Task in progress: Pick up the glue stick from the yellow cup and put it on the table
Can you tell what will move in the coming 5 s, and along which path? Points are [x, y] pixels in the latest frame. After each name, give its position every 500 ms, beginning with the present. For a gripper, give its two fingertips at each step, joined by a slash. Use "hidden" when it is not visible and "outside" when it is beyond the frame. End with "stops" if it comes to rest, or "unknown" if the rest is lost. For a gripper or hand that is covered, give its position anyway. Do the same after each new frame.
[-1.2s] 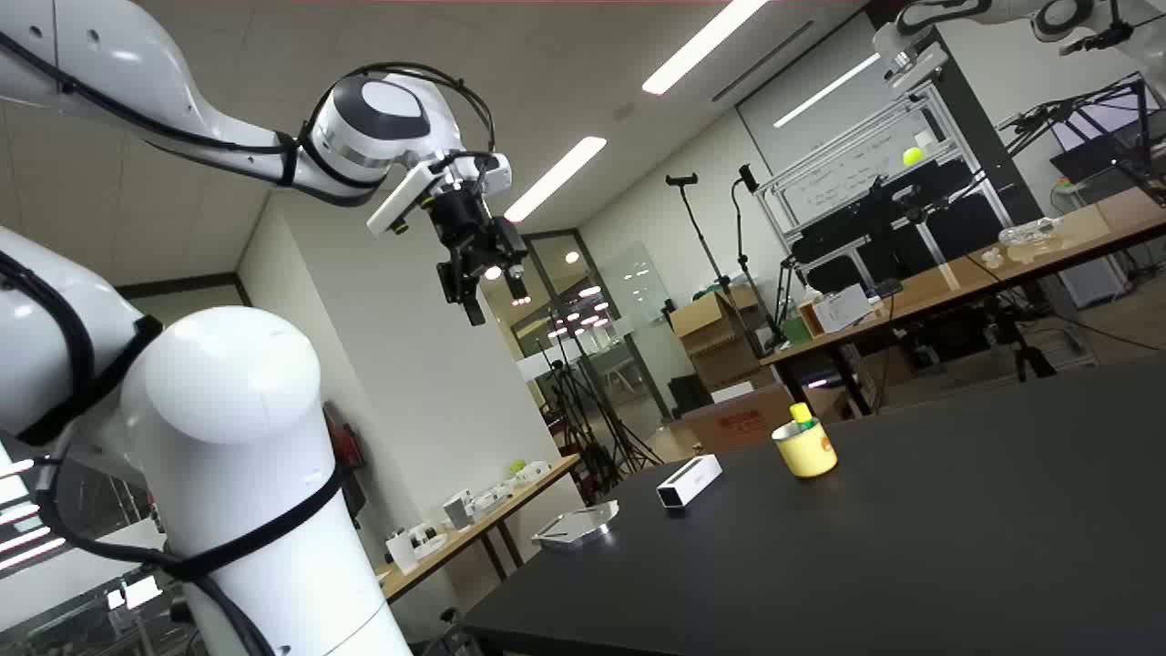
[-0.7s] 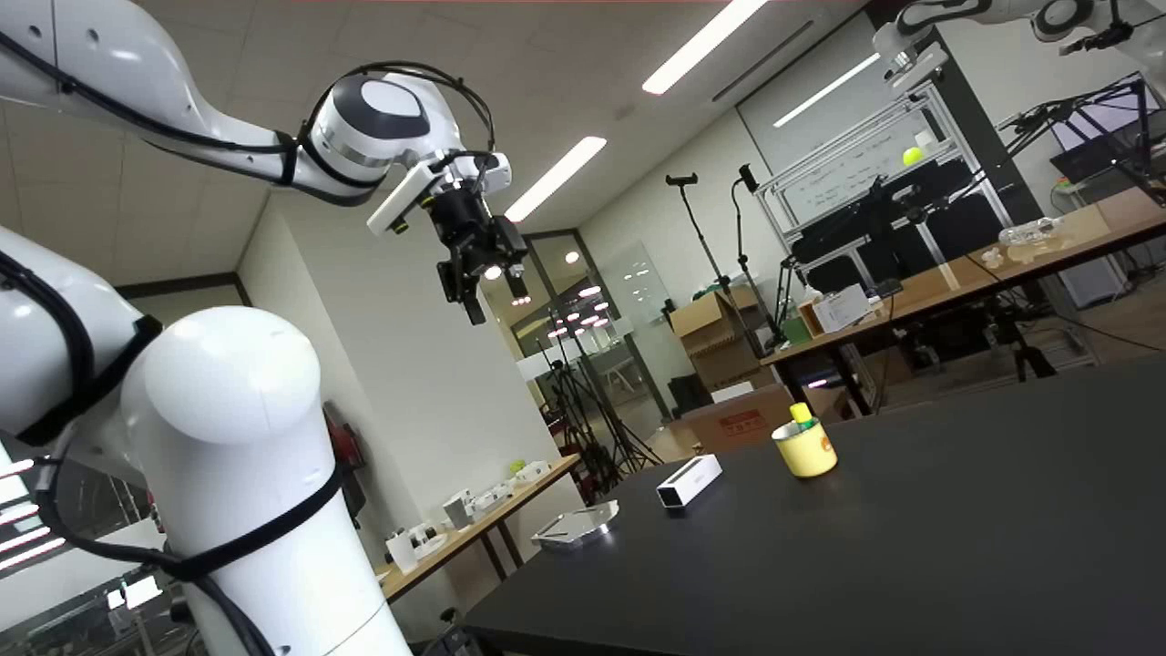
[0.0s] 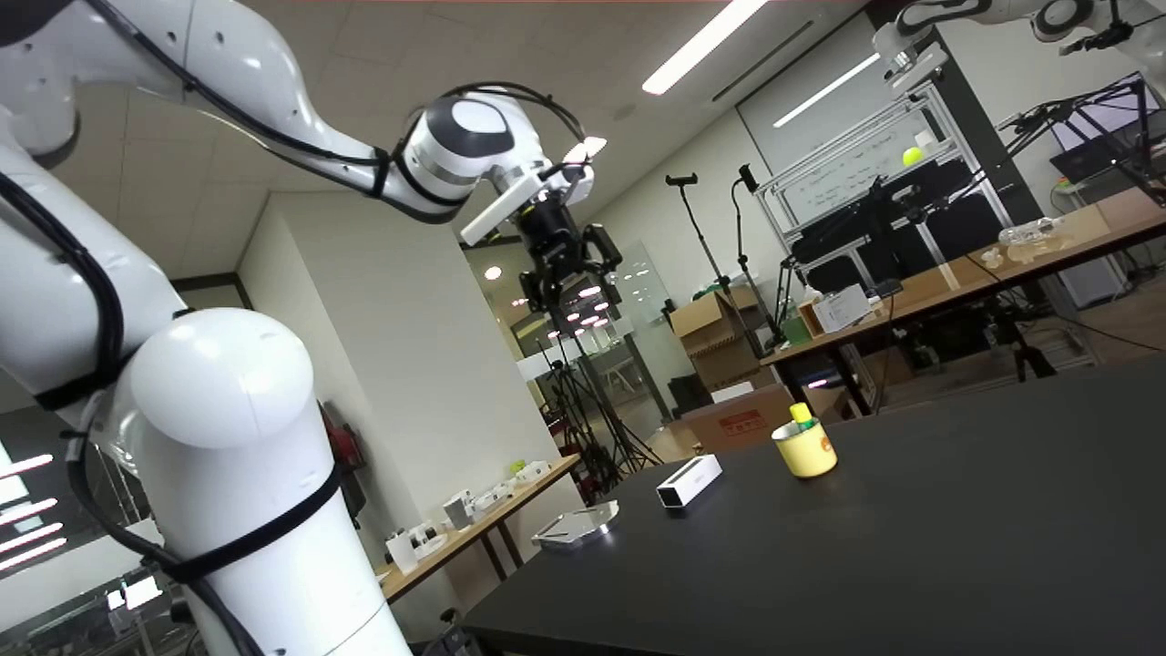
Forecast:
green and yellow glue stick: [811, 434] [811, 434] [811, 434] [811, 434] [811, 434] [811, 434] [811, 434] [811, 434] [805, 420] [801, 364] [855, 305]
black robot gripper: [561, 328]/[614, 301] [613, 319]/[667, 290] [664, 309]/[720, 280] [713, 301]/[770, 270] [726, 319]/[785, 289] [744, 351]/[800, 325] [762, 388]/[814, 367] [776, 412]/[816, 396] [782, 403]/[806, 392] [779, 348]/[798, 339] [828, 291]/[849, 279]

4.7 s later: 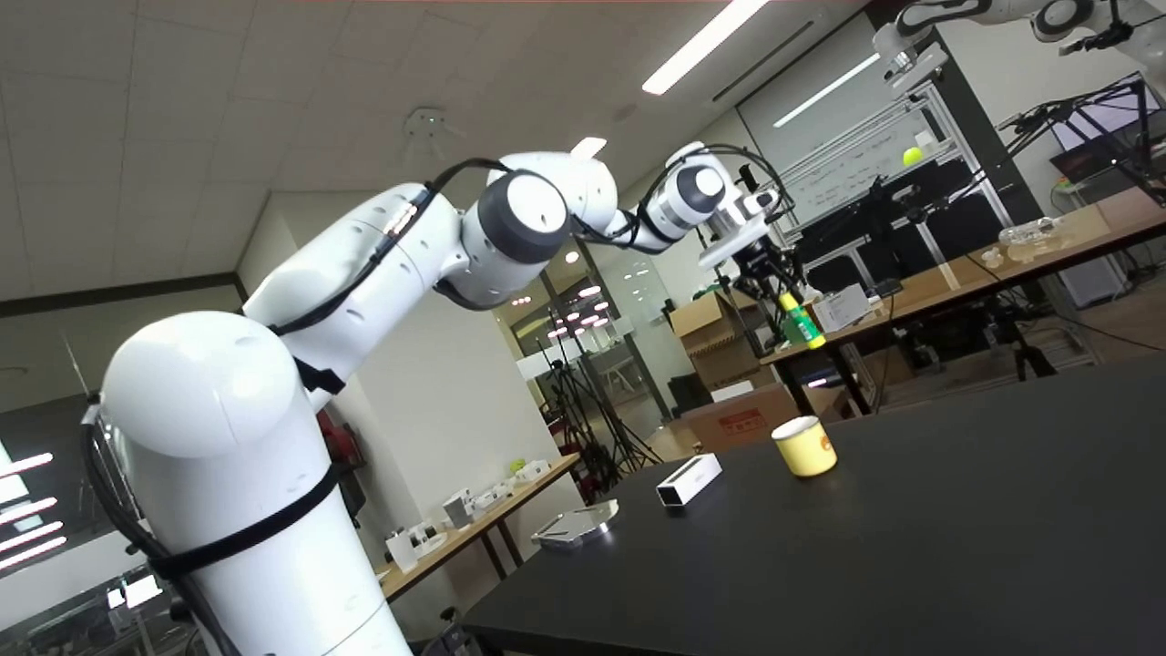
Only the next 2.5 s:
green and yellow glue stick: [802, 321] [905, 298] [1062, 375] [1081, 430] [1084, 438] [1084, 439]
black robot gripper: [778, 306]/[798, 297] [875, 283]/[897, 270] [1018, 352]/[1051, 333] [1037, 403]/[1077, 388] [1040, 411]/[1083, 398] [1023, 382]/[1097, 364]

